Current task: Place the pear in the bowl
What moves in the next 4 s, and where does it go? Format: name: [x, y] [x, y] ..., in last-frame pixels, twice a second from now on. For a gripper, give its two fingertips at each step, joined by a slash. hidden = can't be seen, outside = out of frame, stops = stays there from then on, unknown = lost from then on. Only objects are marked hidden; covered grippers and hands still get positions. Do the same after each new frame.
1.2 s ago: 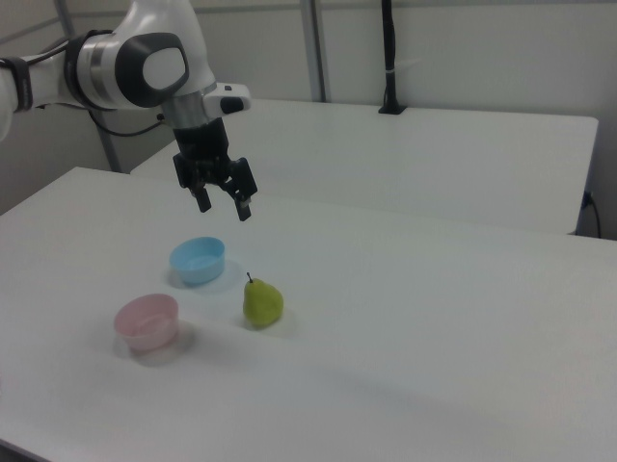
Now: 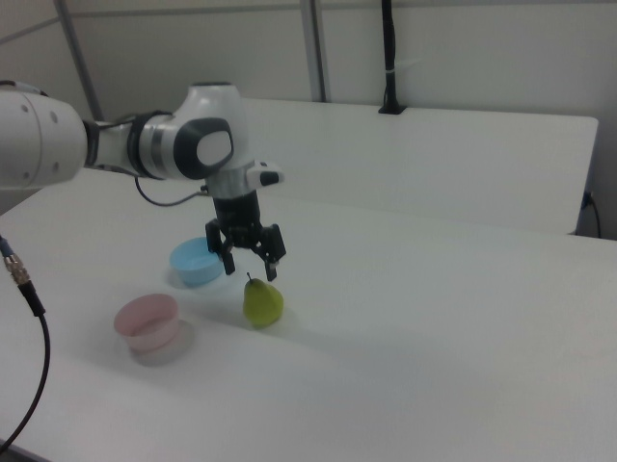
green pear: [262, 302] [262, 302] [237, 279] [208, 252] [180, 262] [152, 291] [138, 308] [137, 312] [137, 315]
gripper: [272, 280]/[234, 275] [282, 300]/[246, 299] [280, 295]/[252, 294] [249, 241]/[218, 240] [166, 252]/[134, 256] [155, 296]/[123, 301] [164, 297]/[123, 304] [179, 255]/[139, 259] [220, 225]/[181, 221]

